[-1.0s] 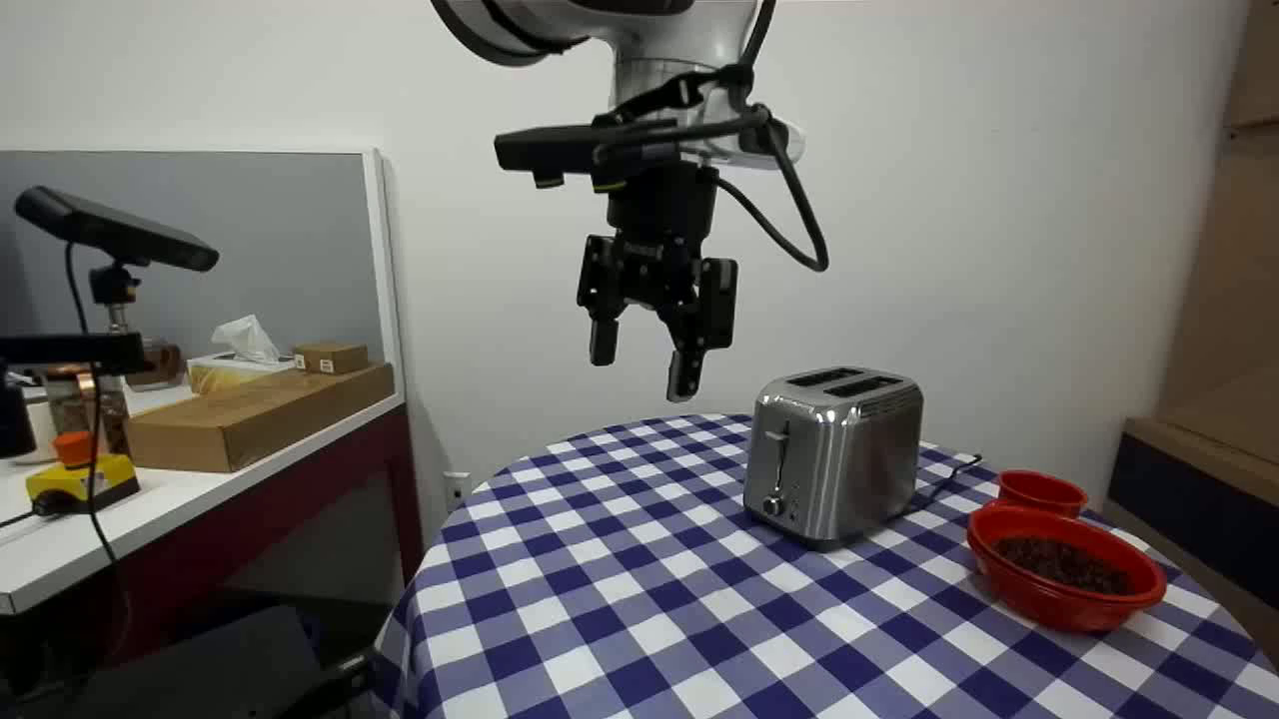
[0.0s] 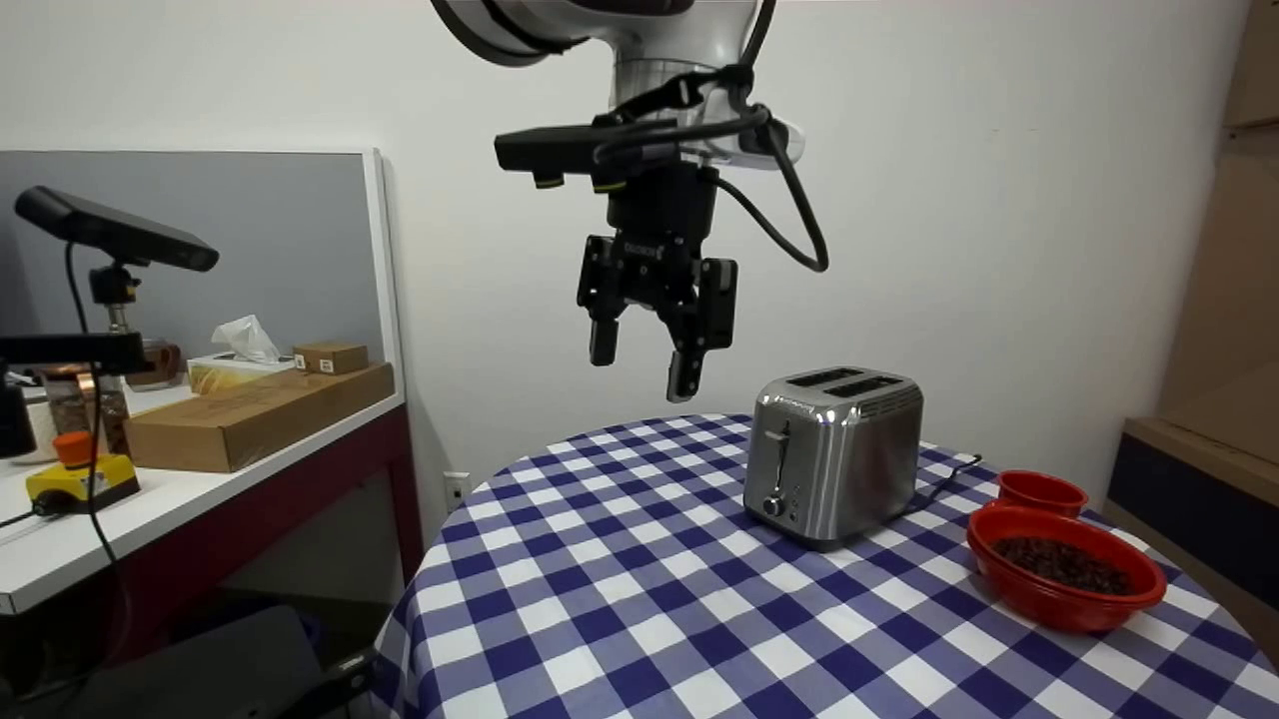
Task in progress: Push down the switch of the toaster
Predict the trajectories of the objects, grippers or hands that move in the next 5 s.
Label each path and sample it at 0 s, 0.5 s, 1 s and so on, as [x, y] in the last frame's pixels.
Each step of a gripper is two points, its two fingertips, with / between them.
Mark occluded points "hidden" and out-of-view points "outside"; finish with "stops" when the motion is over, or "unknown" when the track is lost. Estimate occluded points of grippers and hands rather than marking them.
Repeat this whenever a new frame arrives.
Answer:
toaster lever: [775, 433] [775, 433] [775, 433] [775, 433] [775, 433] [775, 433] [775, 433] [775, 433] [781, 433] [781, 445] [782, 461]
gripper: [677, 406]/[606, 371] [677, 406]/[606, 371] [681, 404]/[610, 370] [757, 390]/[686, 366] [807, 368]/[743, 352] [805, 344]/[759, 332] [778, 354]/[764, 351] [785, 395]/[785, 394] [803, 429]/[802, 428] [797, 437]/[796, 437] [794, 461]/[793, 461]

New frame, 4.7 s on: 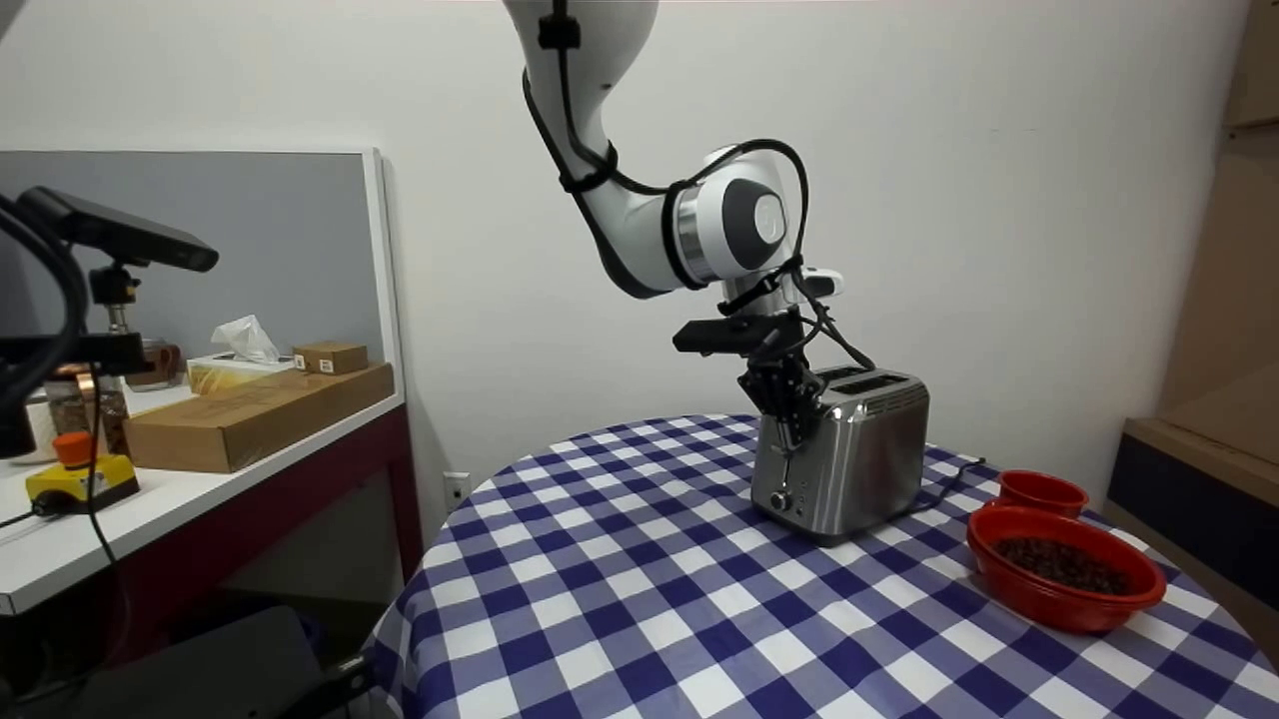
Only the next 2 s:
toaster lever: [781, 451] [783, 470] stops
gripper: [795, 446]/[794, 446] [794, 473]/[793, 473] [796, 476]/[796, 476] [796, 478]/[796, 478] [790, 465]/[766, 456]

